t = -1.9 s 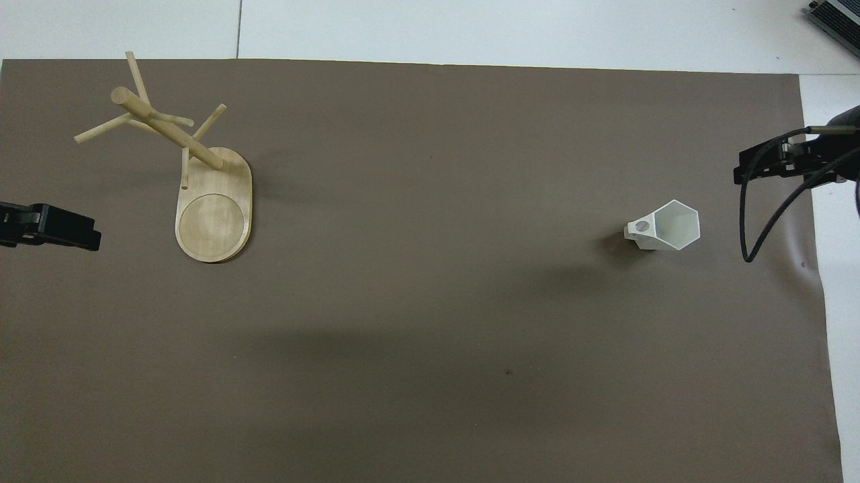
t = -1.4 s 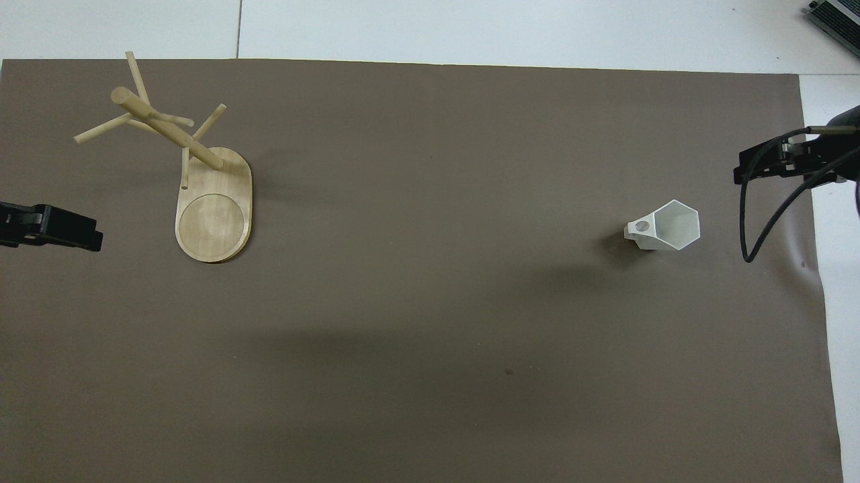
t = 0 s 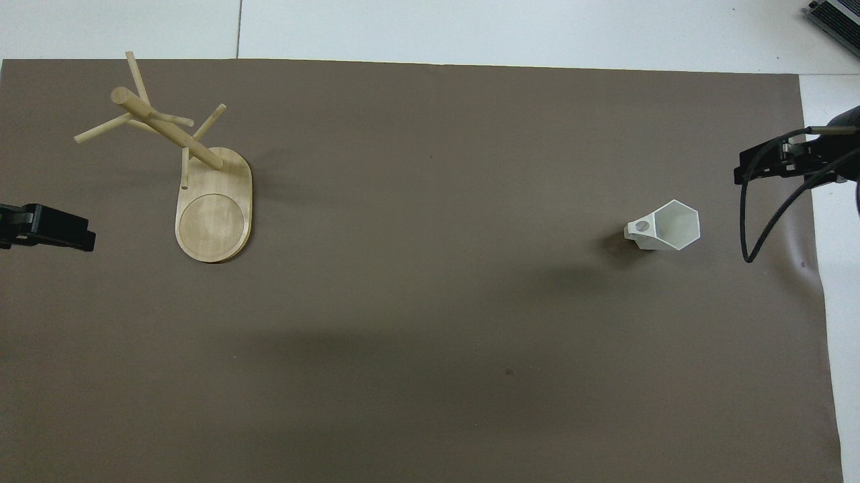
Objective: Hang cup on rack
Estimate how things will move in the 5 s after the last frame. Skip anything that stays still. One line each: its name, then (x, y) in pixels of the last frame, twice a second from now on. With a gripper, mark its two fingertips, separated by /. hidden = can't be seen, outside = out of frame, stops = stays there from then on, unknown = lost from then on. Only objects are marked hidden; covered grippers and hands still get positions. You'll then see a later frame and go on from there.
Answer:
right gripper: (734, 176)/(740, 178) (734, 176)/(740, 178) (734, 176)/(740, 178) (734, 176)/(741, 178) (723, 182)/(730, 186) (696, 199)/(704, 203) (688, 212)/(698, 219) (683, 221)/(694, 229) stops

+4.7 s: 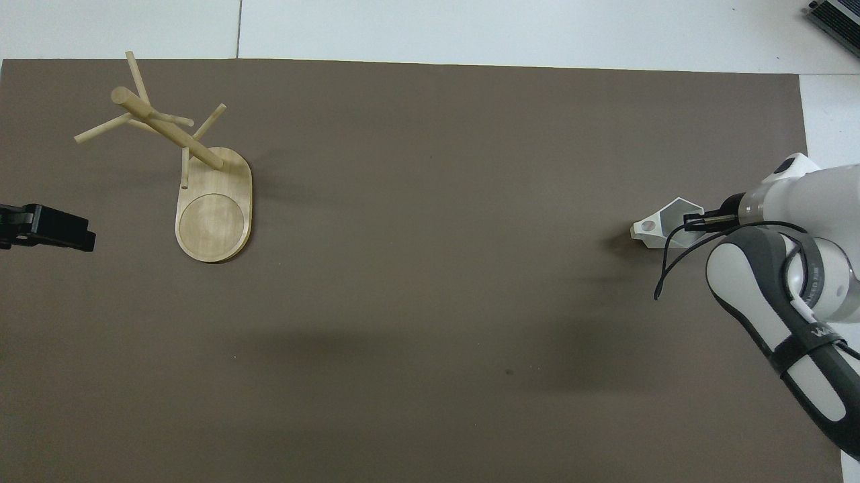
white faceted cup: (669, 224) (669, 224) (632, 184) (518, 173) (444, 180) (353, 204) (283, 220) (269, 223) (271, 224) (275, 225) (278, 225)
left gripper: (94, 241)/(90, 237) (94, 242)/(90, 237) (100, 244)/(93, 237) (119, 236)/(97, 225) (130, 237)/(90, 200) (155, 258)/(120, 195) (174, 282)/(153, 204) (185, 292)/(169, 207) (214, 290)/(195, 202) (249, 283)/(226, 194) (267, 274)/(243, 190)
right gripper: (684, 221)/(688, 227) (684, 221)/(688, 226) (651, 185)/(655, 190) (544, 177)/(548, 183) (472, 184)/(476, 190) (381, 207)/(386, 212) (314, 225)/(320, 230) (301, 229)/(306, 235) (303, 231)/(308, 236) stops

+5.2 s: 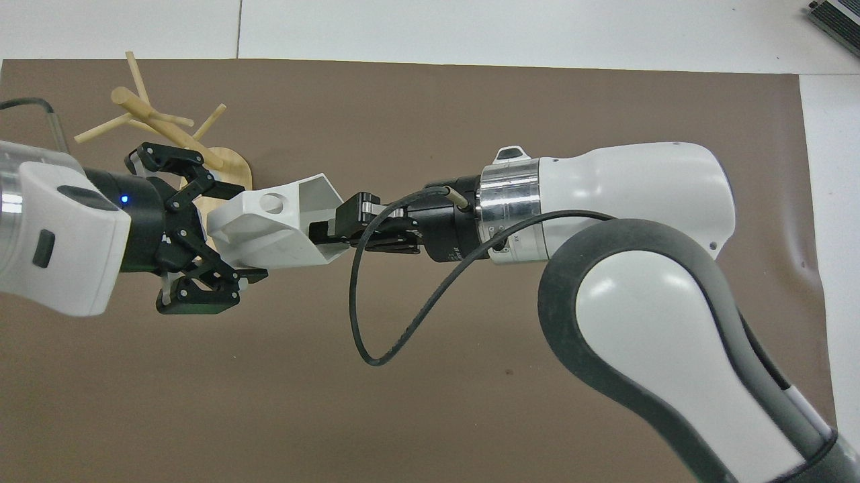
white faceted cup: (278, 224) (282, 220) (278, 212) (275, 211) (271, 213) (241, 205) (226, 189) (220, 176) (233, 164) (234, 154) (230, 145)
left gripper: (267, 274)/(243, 190) (271, 268)/(238, 197) (265, 263)/(231, 196) (263, 262)/(228, 195) (258, 264)/(221, 200) (235, 258)/(199, 206) (234, 244)/(202, 211) (234, 229)/(208, 204) (250, 211)/(227, 192) (256, 196)/(237, 180) (255, 185)/(238, 172)
right gripper: (309, 232)/(314, 237) (313, 227)/(319, 232) (302, 221)/(327, 243) (307, 204)/(354, 236) (390, 160)/(429, 192) (513, 155)/(541, 175) (625, 170)/(639, 177) (688, 179)/(698, 184) (724, 182)/(732, 185) (734, 182)/(741, 185) (733, 184)/(740, 187)

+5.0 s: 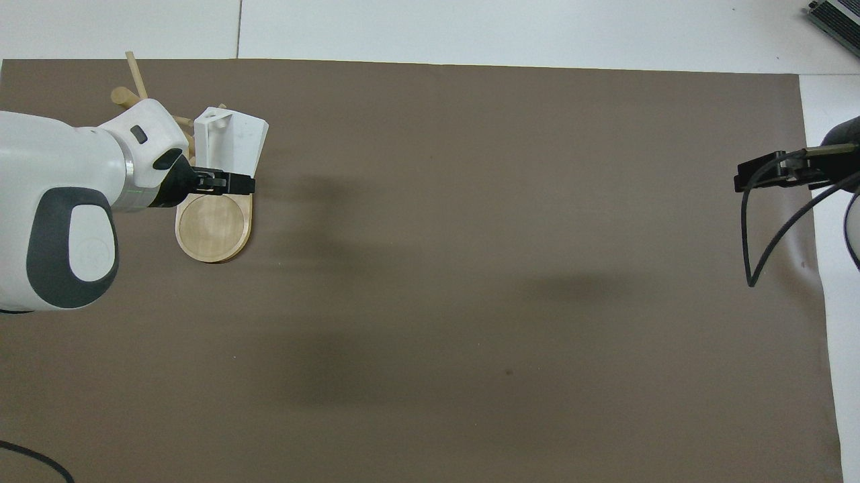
white faceted cup: (230, 145) (230, 142) (213, 137) (204, 137) (195, 135) stops
left gripper: (255, 185)/(238, 172) (255, 181)/(238, 169) (243, 173)/(227, 162) (236, 174)/(220, 162) (226, 171)/(212, 160) (219, 169)/(205, 158) (218, 168)/(204, 157) (218, 168)/(204, 157) (217, 168)/(203, 158) (211, 174)/(184, 176) (168, 201)/(147, 201)
right gripper: (734, 184)/(740, 186) (727, 185)/(734, 188) (712, 185)/(719, 188) stops

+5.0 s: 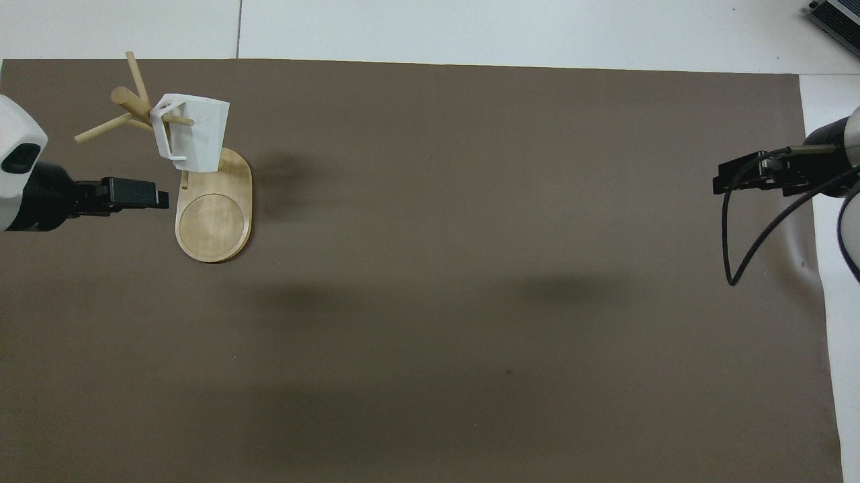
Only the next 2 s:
left gripper: (169, 200)/(148, 200) (149, 208)/(133, 206) (102, 202)/(95, 200) stops

